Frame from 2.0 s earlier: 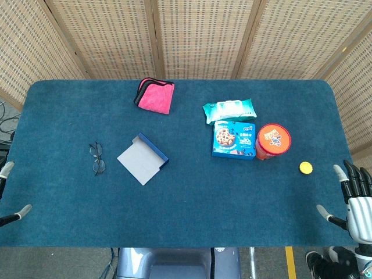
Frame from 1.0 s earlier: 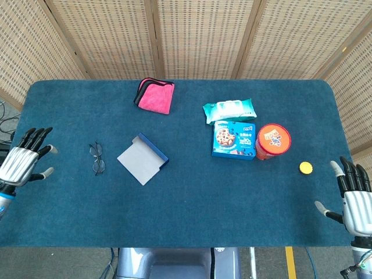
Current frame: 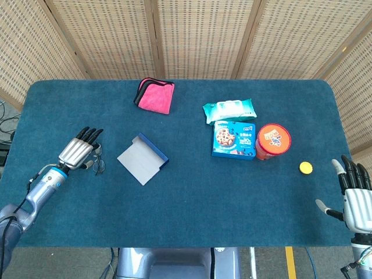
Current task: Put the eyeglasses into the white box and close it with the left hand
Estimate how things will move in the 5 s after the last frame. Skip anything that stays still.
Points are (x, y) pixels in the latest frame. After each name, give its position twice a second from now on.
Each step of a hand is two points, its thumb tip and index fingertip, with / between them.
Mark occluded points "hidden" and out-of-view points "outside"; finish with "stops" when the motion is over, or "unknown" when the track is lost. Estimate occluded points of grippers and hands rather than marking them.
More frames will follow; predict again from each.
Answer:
thin-framed eyeglasses: (97, 159) (97, 159) (98, 158) (124, 158) (140, 157) (142, 156) (145, 157) stops
left robot hand: (92, 162)/(99, 154) (96, 159)/(99, 155) (95, 158)/(98, 155) (121, 158)/(124, 155) (137, 156)/(140, 153) (139, 156)/(142, 152) (142, 156)/(148, 149) (142, 155)/(154, 137) (128, 161)/(142, 142) (115, 169)/(127, 152) (118, 172)/(129, 156)
right robot hand: (317, 201)/(333, 160) (319, 200)/(335, 159) (318, 201)/(335, 160) (320, 200)/(340, 159) stops

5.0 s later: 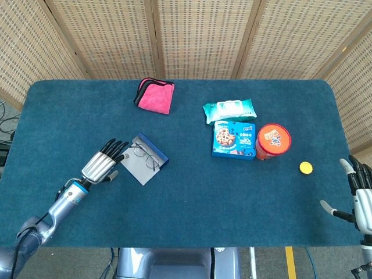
thin-framed eyeglasses: (146, 156) (146, 156) (146, 156) (146, 156) (147, 155) (149, 155) (148, 155) (141, 158) (131, 162) (130, 161) (127, 163)
blue glasses box with white lining: (143, 159) (143, 159) (143, 159) (143, 158) (144, 157) (146, 156) (147, 155) (142, 157) (131, 159) (130, 160) (128, 162)
left robot hand: (117, 172)/(128, 156) (121, 173)/(131, 159) (123, 171)/(130, 158) (126, 170)/(132, 159) (128, 168)/(134, 158) (130, 165)/(136, 155) (133, 163)/(139, 153) (129, 161)/(134, 152) (118, 162)/(122, 153) stops

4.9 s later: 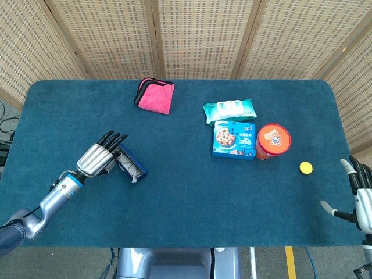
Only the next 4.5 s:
left robot hand: (115, 163)/(120, 154) (124, 160)/(130, 152) (130, 158)/(140, 142) (130, 162)/(146, 139) (119, 177)/(144, 151) (122, 177)/(147, 151) (126, 176)/(148, 153) (128, 173)/(146, 154) (127, 172)/(148, 145) (68, 173)/(71, 132)

